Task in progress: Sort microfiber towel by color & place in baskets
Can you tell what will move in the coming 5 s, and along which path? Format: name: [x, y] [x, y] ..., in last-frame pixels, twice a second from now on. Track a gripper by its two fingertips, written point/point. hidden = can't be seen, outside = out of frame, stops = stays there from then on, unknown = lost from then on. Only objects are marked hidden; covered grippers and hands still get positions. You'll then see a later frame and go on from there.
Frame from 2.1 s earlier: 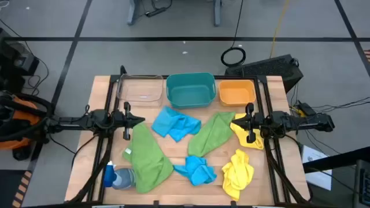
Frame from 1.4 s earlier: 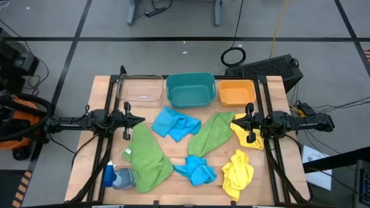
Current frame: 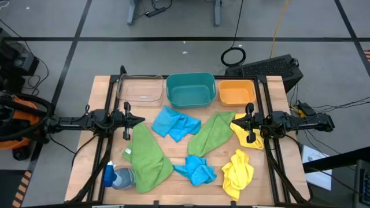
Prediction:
robot's left gripper: [145, 120]/[145, 120] [145, 120]/[145, 120] [145, 120]/[145, 120] [144, 117]/[144, 117] [138, 111]/[138, 111] [158, 106]/[158, 106] [169, 130]/[169, 130] [178, 138]/[178, 138] [183, 131]/[183, 131] [179, 131]/[180, 136] [177, 124]/[181, 134]
robot's right gripper: [232, 121]/[232, 121] [232, 121]/[232, 121] [232, 121]/[232, 121] [232, 121]/[232, 121] [232, 121]/[232, 121] [232, 121]/[232, 121] [232, 122]/[232, 122] [236, 126]/[236, 126] [233, 118]/[233, 118] [221, 130]/[221, 130] [215, 145]/[215, 145]

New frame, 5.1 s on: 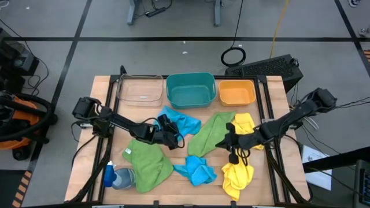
blue microfiber towel: [176, 124] [177, 123] [182, 124] [184, 129] [184, 133] [183, 138] [187, 145] [193, 143] [200, 147] stops
robot's left gripper: [177, 122]/[180, 132] [177, 121]/[180, 131] [180, 131]/[181, 133] [183, 131]/[183, 131] [183, 132]/[183, 133] [187, 146]/[187, 146] [187, 149]/[187, 151] [182, 143]/[183, 151] [185, 134]/[186, 142] [196, 154]/[199, 162] [197, 137]/[201, 146]
robot's right gripper: [215, 146]/[215, 146] [214, 148]/[214, 148] [212, 149]/[212, 149] [206, 147]/[206, 147] [191, 148]/[193, 139] [183, 145]/[188, 134] [184, 148]/[184, 146] [196, 140]/[196, 140] [211, 145]/[211, 145] [205, 137]/[206, 137] [200, 144]/[201, 141]

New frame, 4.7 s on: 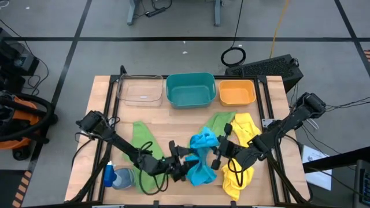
blue microfiber towel: [203, 145] [201, 147] [201, 148] [202, 143] [204, 144] [206, 145] [213, 139] [221, 130] [232, 115] [243, 98] [245, 92]
robot's left gripper: [197, 150]/[200, 159] [198, 139]/[200, 146] [200, 144]/[200, 145] [199, 140]/[199, 141] [202, 145]/[202, 145] [195, 142]/[198, 150] [190, 148]/[193, 165] [190, 146]/[194, 162] [197, 149]/[198, 166] stops
robot's right gripper: [202, 140]/[203, 138] [200, 149]/[200, 146] [203, 157]/[204, 146] [199, 156]/[203, 140] [200, 148]/[203, 140] [204, 145]/[205, 143] [207, 148]/[207, 147] [219, 136]/[219, 135] [241, 95]/[242, 95] [244, 94]/[245, 94] [241, 90]/[242, 90]

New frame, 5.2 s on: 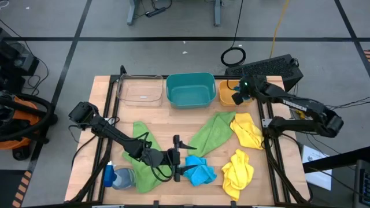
blue microfiber towel: [245, 92] [245, 94] [243, 93] [241, 92] [236, 94] stops
robot's left gripper: [197, 149]/[198, 165] [196, 149]/[197, 165] [196, 150]/[197, 166] [195, 152]/[195, 168] [195, 152]/[195, 168] [195, 161]/[193, 177] [194, 166]/[192, 183] [201, 171]/[199, 186] [200, 163]/[201, 177] [199, 164]/[199, 170] [201, 168]/[201, 170]
robot's right gripper: [242, 90]/[242, 89] [242, 92]/[245, 90] [241, 92]/[249, 88] [249, 92]/[251, 92] [238, 95]/[238, 95] [243, 95]/[243, 95] [242, 104]/[242, 104] [230, 118]/[230, 118] [227, 134]/[227, 134] [225, 156]/[225, 156] [222, 171]/[222, 171]

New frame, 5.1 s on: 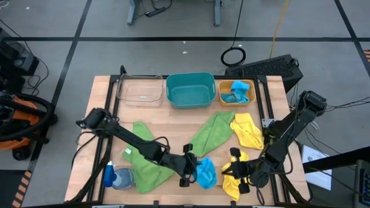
crumpled blue microfiber towel: [204, 172] [204, 167] [204, 165] [203, 161] [204, 163] [214, 138] [225, 111] [233, 93] stops
robot's left gripper: [202, 167]/[202, 169] [202, 162]/[202, 163] [202, 160]/[202, 162] [204, 157]/[204, 159] [205, 160]/[205, 164] [199, 156]/[199, 172] [195, 147]/[197, 162] [196, 148]/[198, 163] [195, 149]/[197, 164] stops
robot's right gripper: [222, 175]/[222, 174] [220, 179]/[218, 167] [215, 177]/[213, 159] [206, 169]/[206, 153] [203, 162]/[203, 158] [210, 148]/[211, 146] [244, 100]/[245, 99] [242, 93]/[242, 92] [232, 92]/[233, 91] [232, 96]/[233, 92] [238, 95]/[242, 88]

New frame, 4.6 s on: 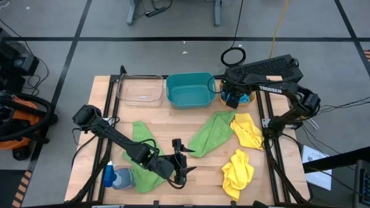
green microfiber towel: [212, 134] [212, 134] [212, 134] [212, 134] [212, 134] [212, 134] [212, 134] [211, 134] [207, 136] [204, 143] [198, 149]
robot's right gripper: [233, 96]/[236, 91] [238, 93]/[243, 86] [236, 91]/[237, 90] [232, 97]/[232, 97] [238, 93]/[239, 91] [223, 118]/[226, 114] [216, 147]/[218, 141] [212, 142]/[219, 131] [208, 143]/[210, 139] [207, 145]/[207, 145] [204, 148]/[204, 148]

